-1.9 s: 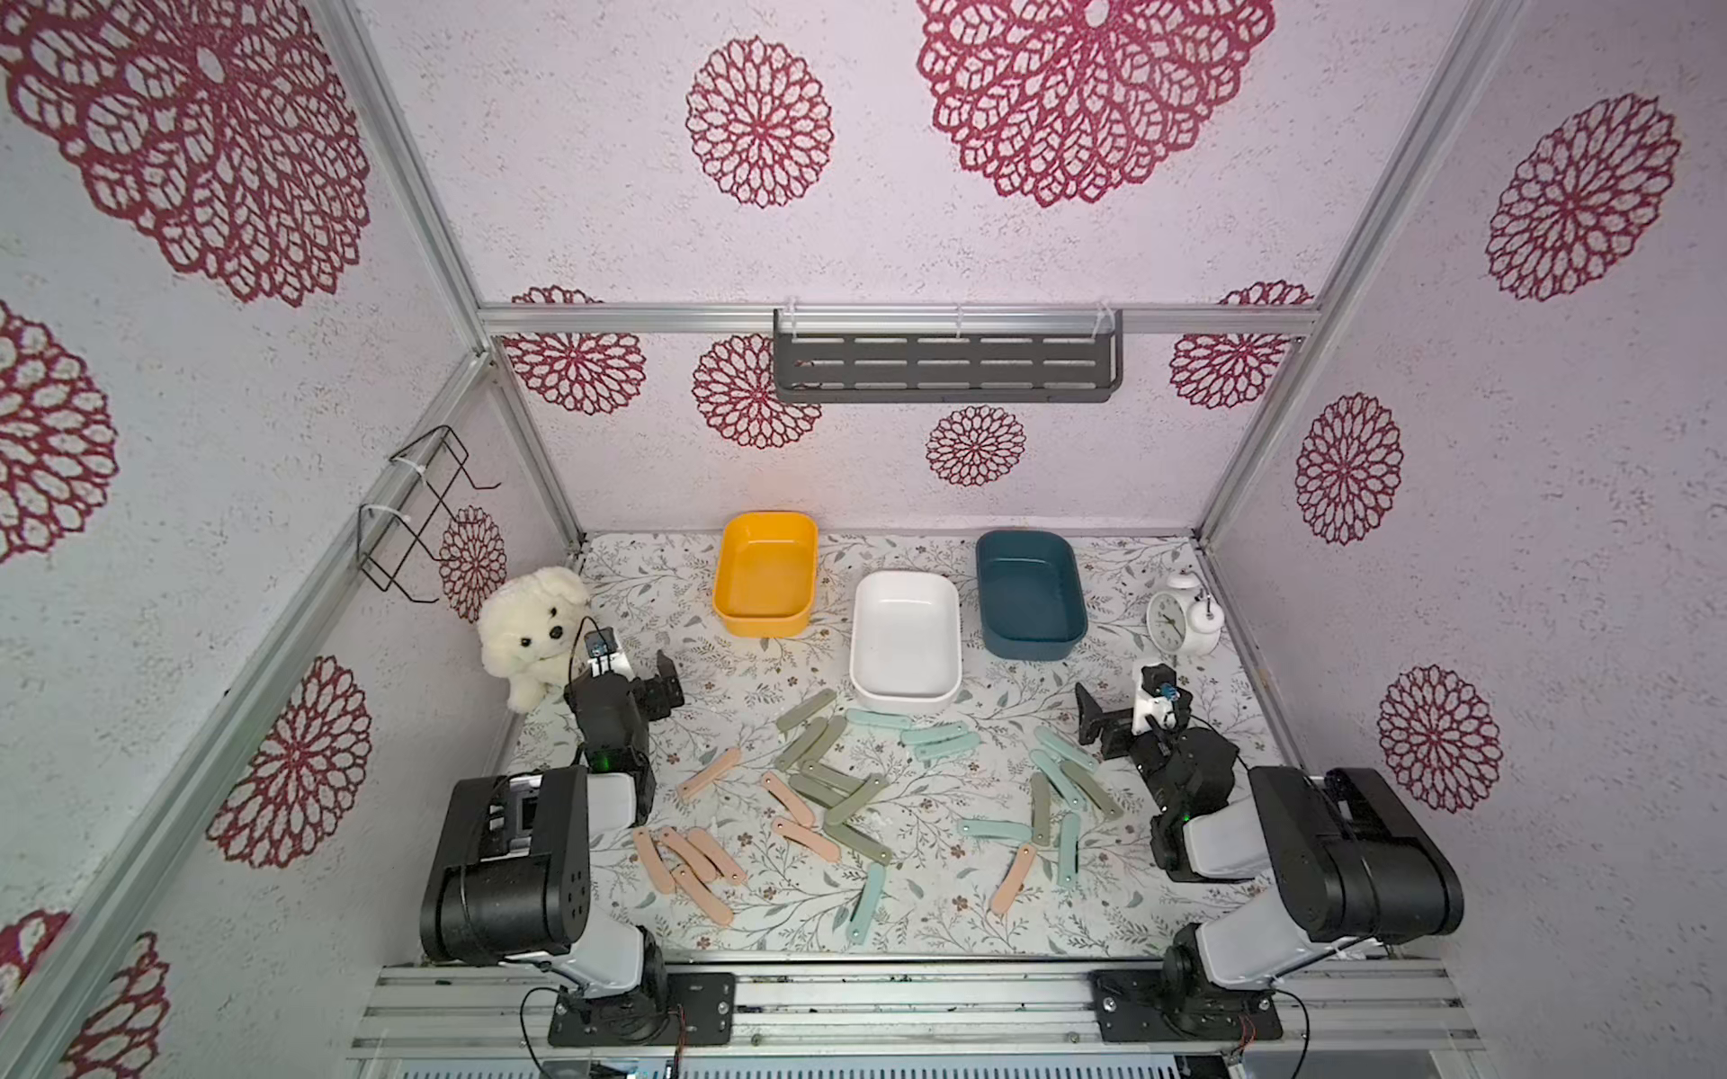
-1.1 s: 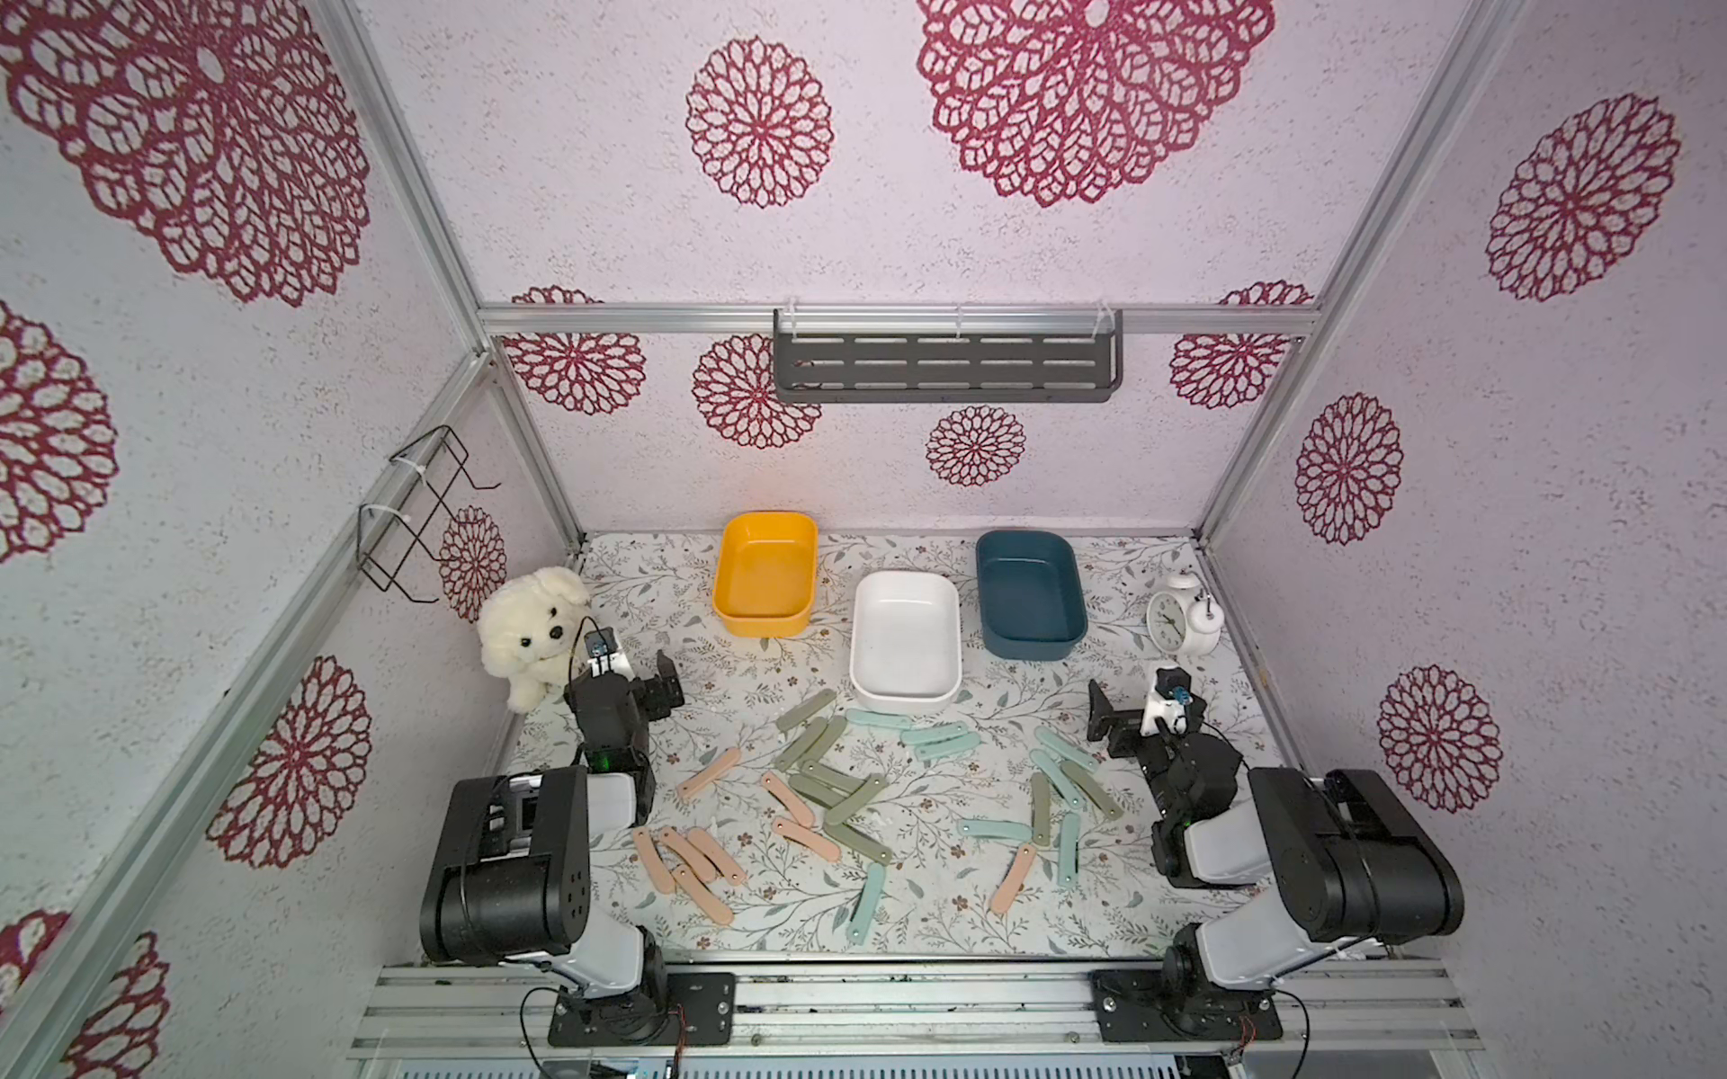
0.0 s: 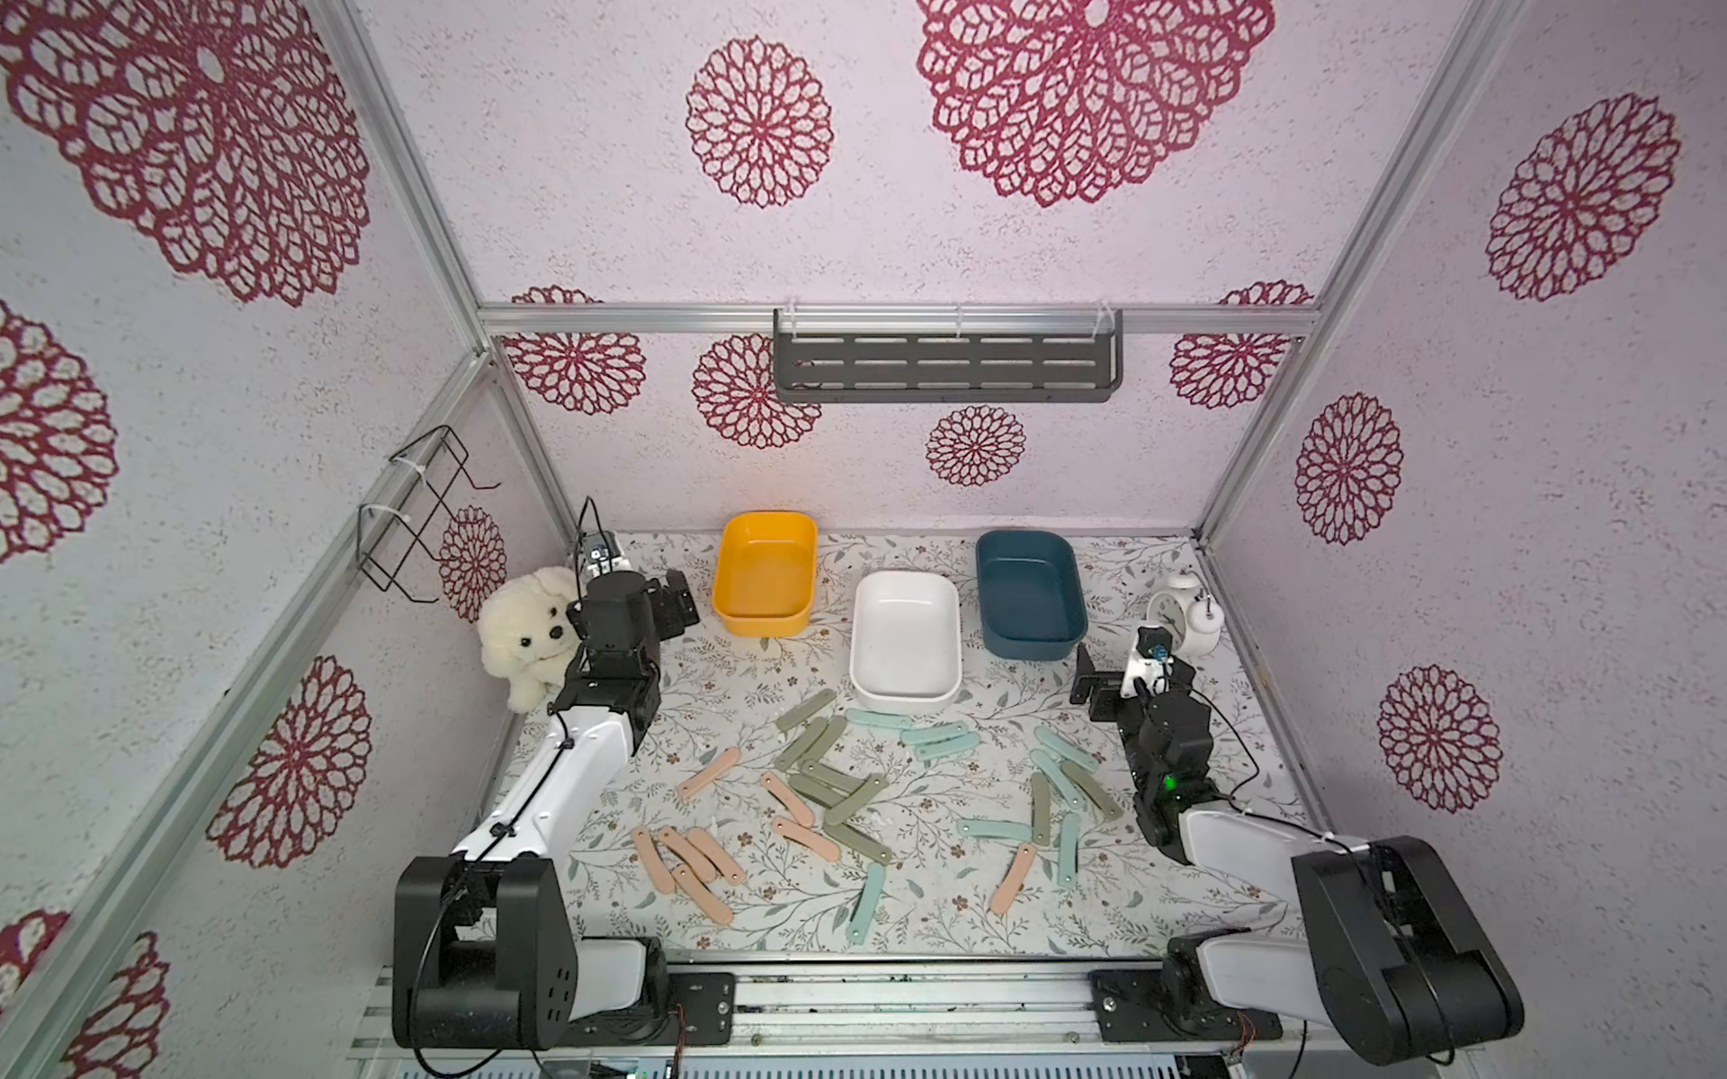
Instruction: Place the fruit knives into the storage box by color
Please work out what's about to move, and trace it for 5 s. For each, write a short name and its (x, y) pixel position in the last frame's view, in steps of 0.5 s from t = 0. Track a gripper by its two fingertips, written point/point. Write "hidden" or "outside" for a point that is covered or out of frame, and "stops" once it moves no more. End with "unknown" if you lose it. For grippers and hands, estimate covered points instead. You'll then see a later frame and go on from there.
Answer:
yellow storage box: (766, 572) (766, 572) (766, 572) (766, 572) (766, 572) (763, 593) (761, 613) stops
white storage box: (904, 639) (904, 639) (904, 639) (902, 607) stops
robot's left gripper: (599, 600)/(666, 576) (665, 685)/(728, 657) (706, 687)/(767, 662) (721, 616)/(780, 597) (741, 597)/(792, 578) (765, 636)/(814, 615) (776, 653)/(828, 633) (779, 659)/(833, 641) (806, 665)/(866, 649) (805, 688)/(866, 674) (806, 687)/(867, 674)
robot's right gripper: (1089, 646)/(1159, 648) (1006, 671)/(1067, 670) (920, 710)/(977, 694) (917, 666)/(974, 652) (922, 637)/(980, 625) (927, 647)/(986, 634) (933, 656)/(991, 642) (948, 680)/(1007, 666) (1021, 767)/(1059, 768) (1033, 794)/(1059, 798) (1027, 791)/(1051, 794)

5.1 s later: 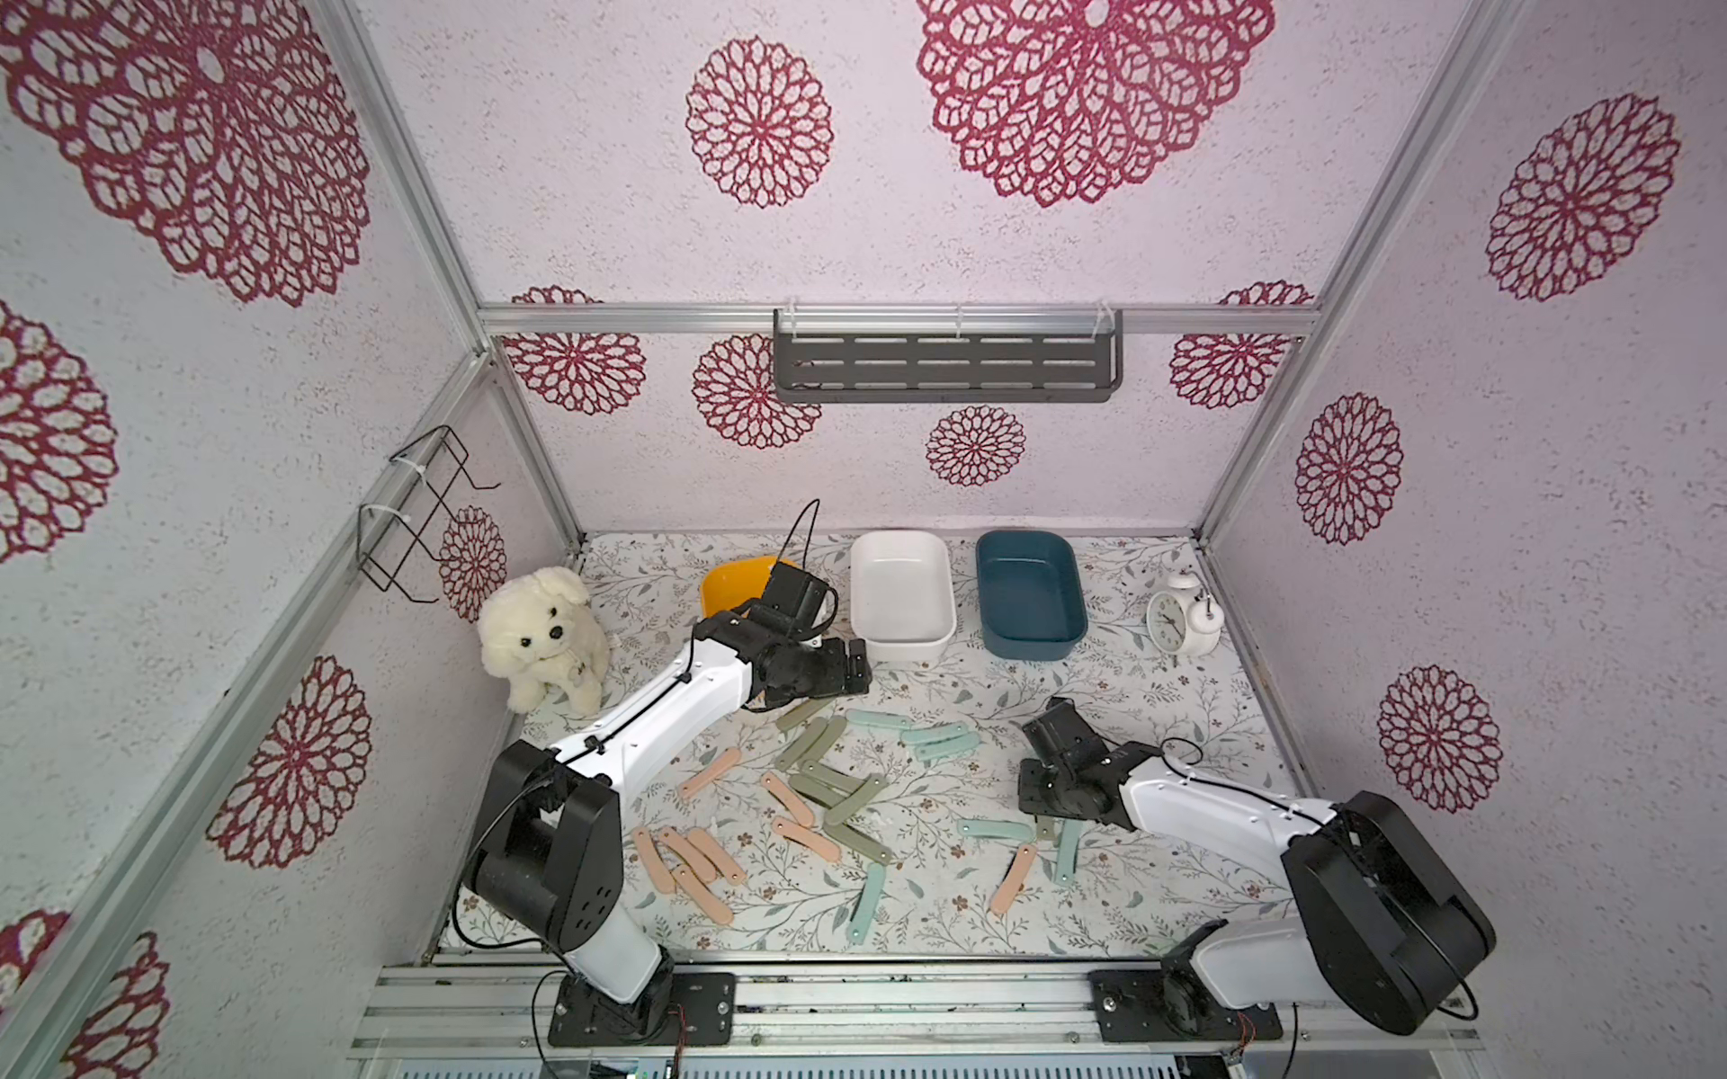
olive green fruit knife: (1039, 807) (1039, 807) (1038, 802) (1032, 776) (1027, 738) (1033, 664) (1031, 602) (1020, 593) (1020, 593) hidden (1020, 593)
robot's left gripper: (806, 687)/(867, 675) (807, 689)/(868, 678) (807, 688)/(868, 677) (808, 680)/(870, 668) (804, 679)/(866, 666) (807, 668)/(869, 653) (813, 659)/(875, 645) (812, 665)/(873, 652) (803, 676)/(864, 661) (745, 760)/(810, 737) (741, 798)/(790, 776)
robot's right gripper: (1024, 786)/(1048, 789) (1031, 777)/(1044, 778) (1029, 772)/(1043, 773) (1026, 749)/(1039, 750) (1015, 703)/(1028, 704) (1032, 615)/(1045, 616) (1030, 568)/(1042, 569) (1014, 570)/(1026, 569) (993, 556)/(1034, 549) (929, 613)/(989, 594) (917, 692)/(974, 666)

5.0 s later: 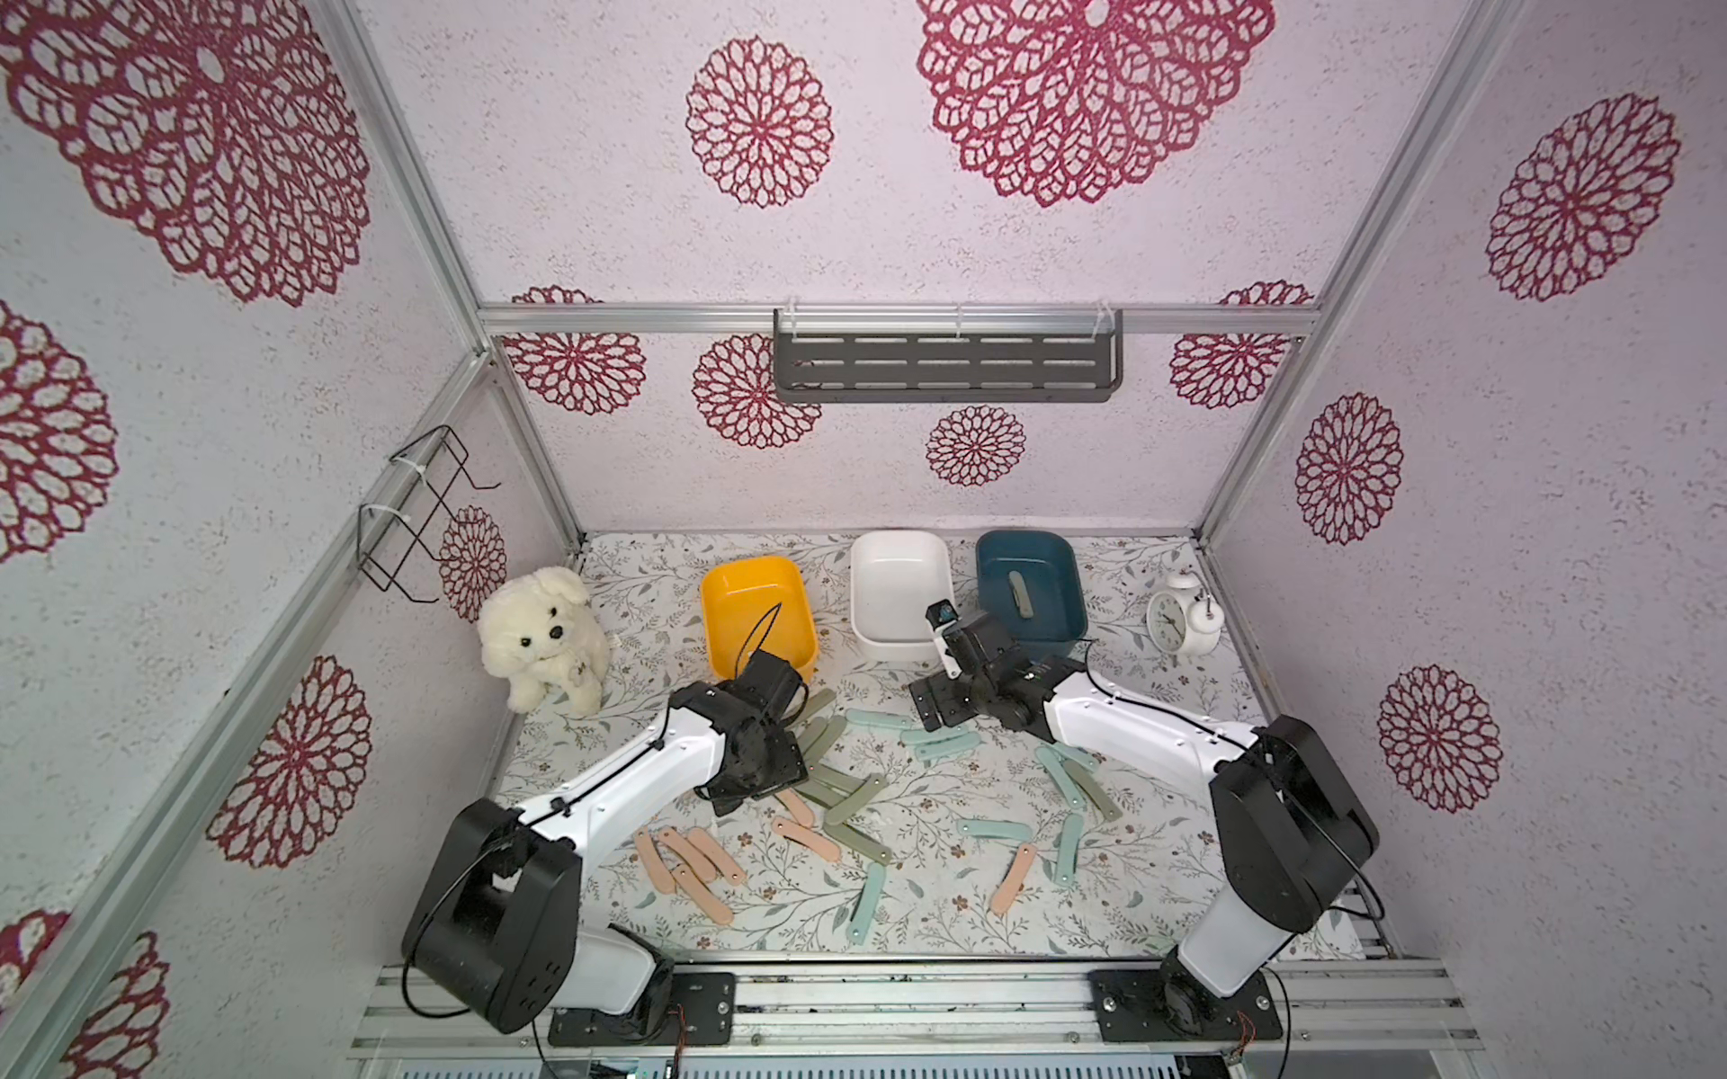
pink fruit knife: (788, 798) (788, 798) hidden hidden hidden hidden hidden hidden (761, 623) stops
robot's left gripper: (741, 798)/(790, 776) (766, 805)/(803, 791) (769, 820)/(788, 814) (763, 828)/(783, 822) (766, 824)/(781, 820) (763, 794)/(779, 791) (767, 713)/(783, 711) (742, 615)/(756, 614) (752, 621)/(765, 620) (750, 636)/(763, 634) (737, 646)/(776, 641)
robot's right gripper: (917, 692)/(974, 666) (921, 691)/(978, 666) (920, 687)/(977, 663) (920, 689)/(977, 664) (924, 684)/(981, 660) (925, 679)/(984, 656) (916, 654)/(975, 632) (904, 630)/(961, 612) (902, 634)/(958, 615) (909, 675)/(962, 655) (924, 708)/(971, 689)

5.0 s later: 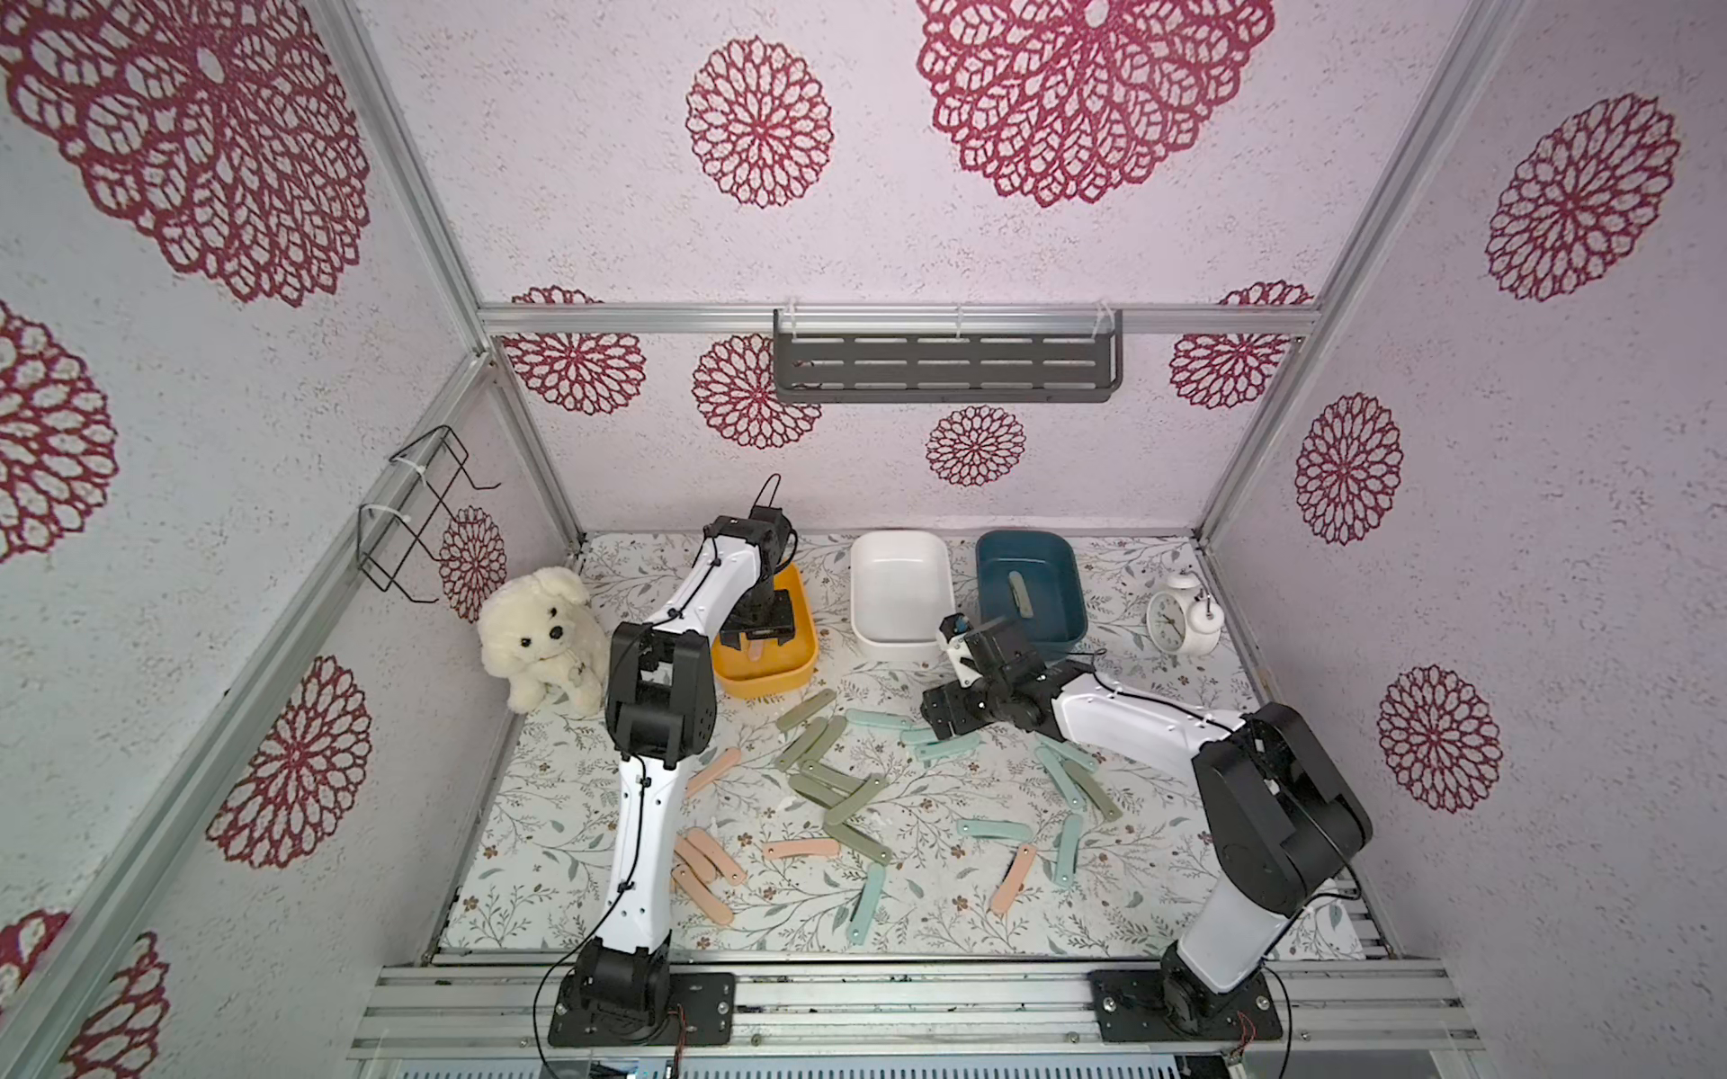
robot's left gripper: (737, 646)/(776, 641) (706, 649)/(770, 631) (710, 677)/(773, 660) (712, 672)/(775, 655) (715, 674)/(778, 657) (716, 675)/(778, 658) (727, 679)/(788, 657) stops
robot's right gripper: (924, 708)/(971, 689) (882, 726)/(918, 700) (868, 717)/(899, 692) (885, 703)/(896, 697) (891, 739)/(918, 729) (890, 755)/(910, 748) (889, 736)/(911, 728) (876, 717)/(901, 707) (881, 712)/(900, 705) (888, 709)/(899, 705) (884, 684)/(896, 680)

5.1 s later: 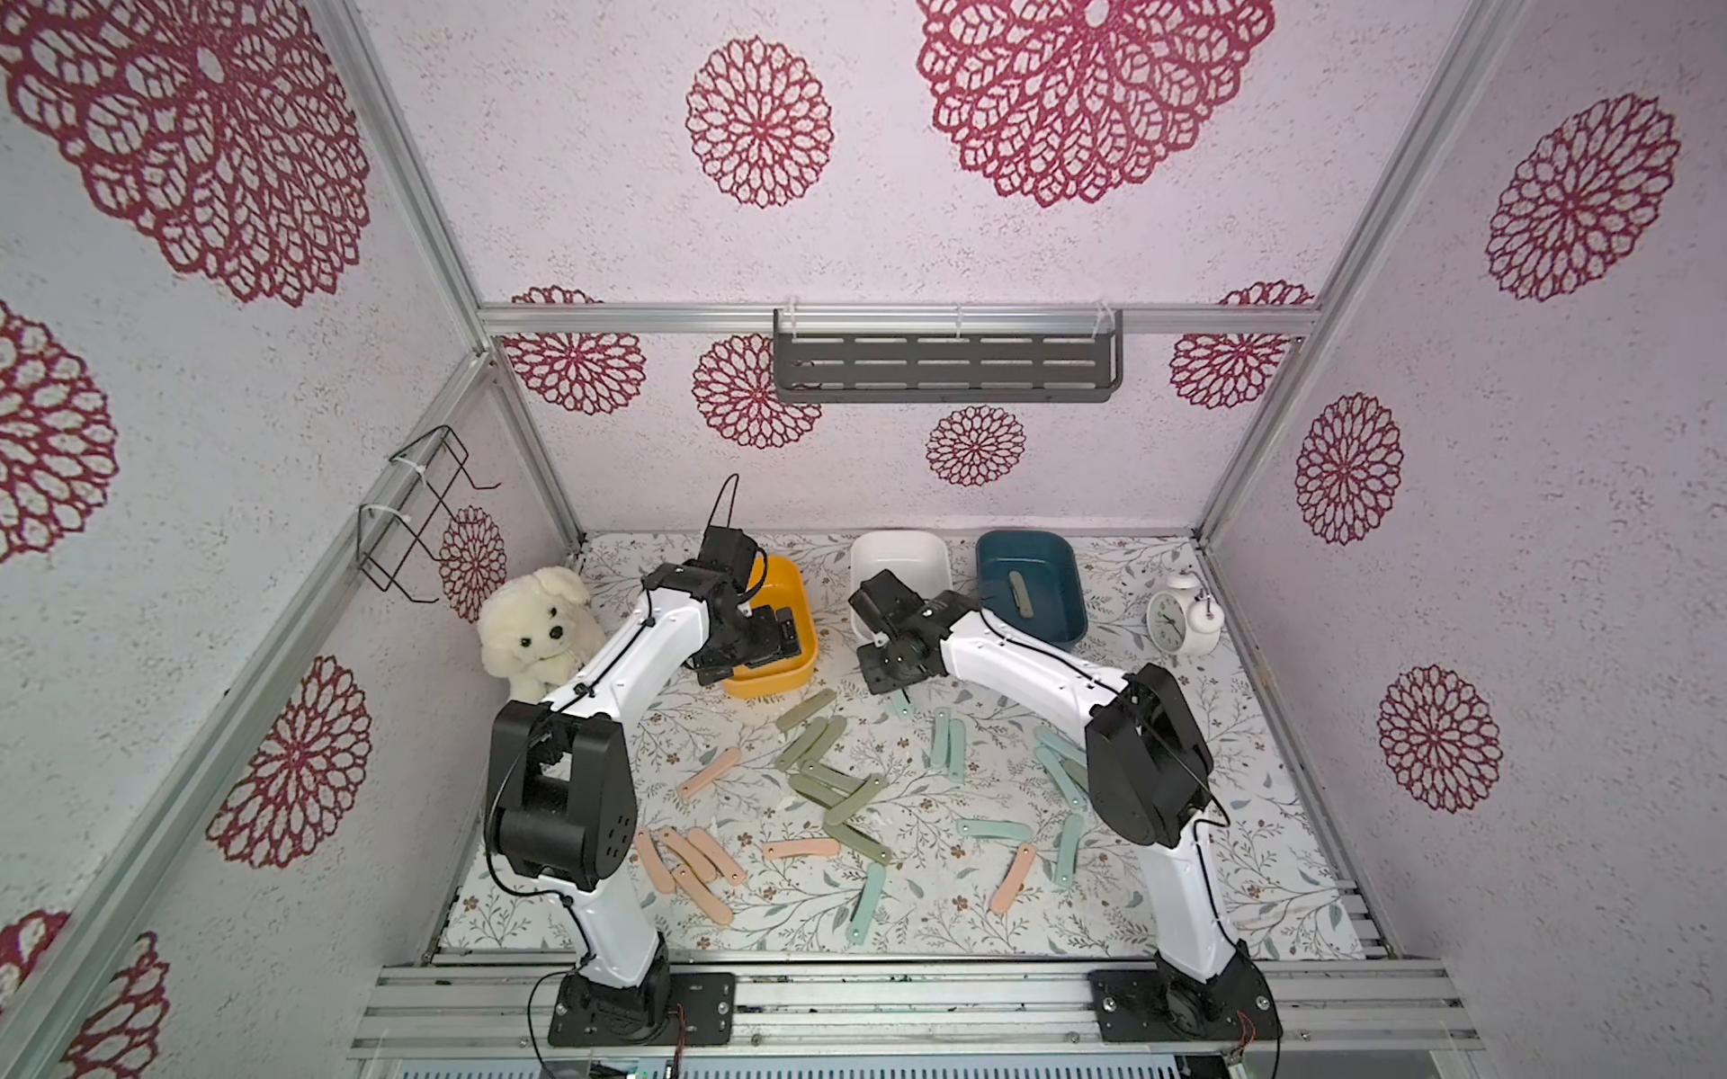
mint green fruit knife: (893, 693) (893, 610) (903, 606) (901, 610) (901, 610) (901, 610) hidden (901, 610) stops
robot's left gripper: (732, 672)/(792, 649) (740, 670)/(798, 645) (739, 667)/(797, 643) (731, 682)/(790, 657) (709, 715)/(770, 684) (687, 784)/(748, 746) (676, 804)/(737, 765) (683, 755)/(745, 722) (684, 761)/(745, 738) (700, 777)/(756, 752) (710, 798)/(753, 778)
robot's right gripper: (880, 667)/(891, 663) (877, 570)/(889, 568) (898, 585)/(909, 583) (881, 581)/(916, 574) (834, 558)/(887, 539) (807, 565)/(868, 538) (783, 584)/(845, 548) (896, 578)/(964, 540) (905, 690)/(963, 654) (898, 678)/(955, 644) (890, 682)/(946, 647)

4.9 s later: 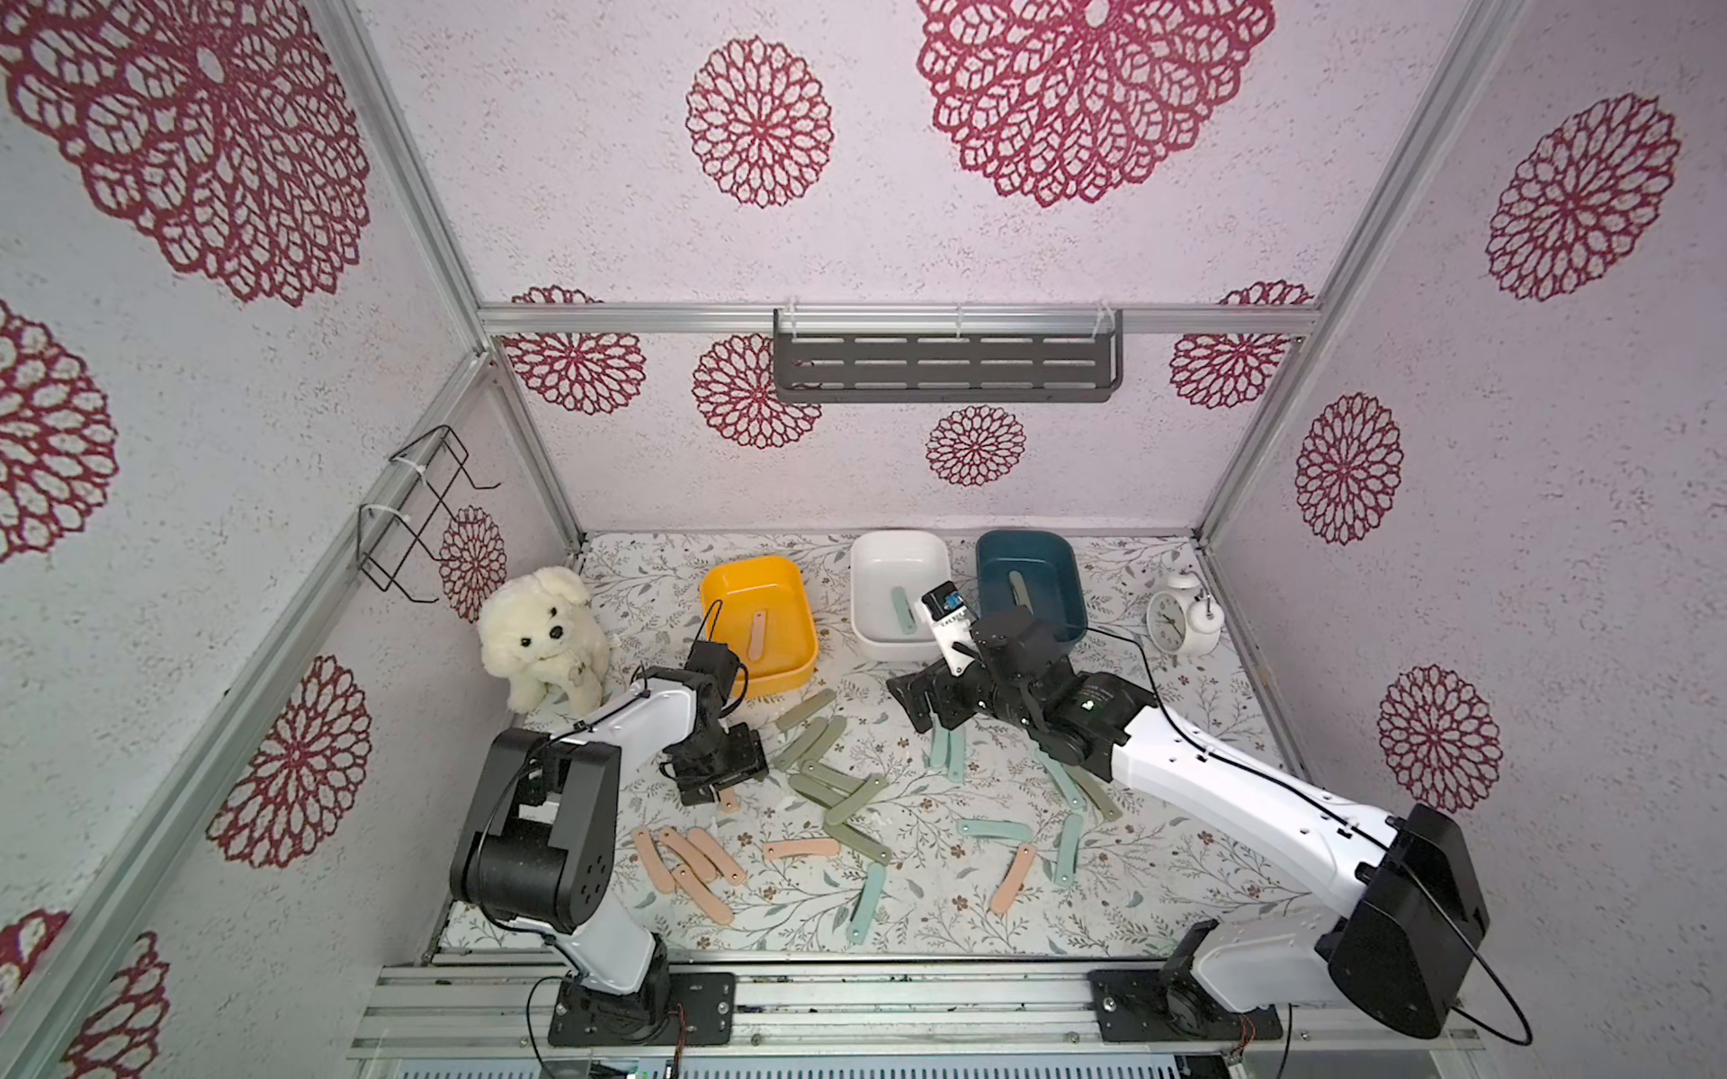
pink fruit knife: (721, 774) (723, 774) (723, 772) (718, 761) (726, 716) (737, 678) (748, 639) hidden hidden hidden hidden
robot's left gripper: (712, 799)/(757, 778) (712, 784)/(733, 775) (715, 780)/(730, 774) (707, 757)/(721, 751) (720, 656)/(734, 651) (744, 629)/(757, 627) (737, 636)/(772, 630) (741, 641)/(803, 627) (742, 661)/(804, 648) stops
robot's right gripper: (892, 679)/(948, 645) (887, 685)/(942, 650) (887, 685)/(943, 651) (883, 685)/(938, 652) (875, 680)/(930, 648) (893, 668)/(948, 641) (919, 691)/(973, 669) (959, 750)/(992, 742) (946, 765)/(978, 757) stops

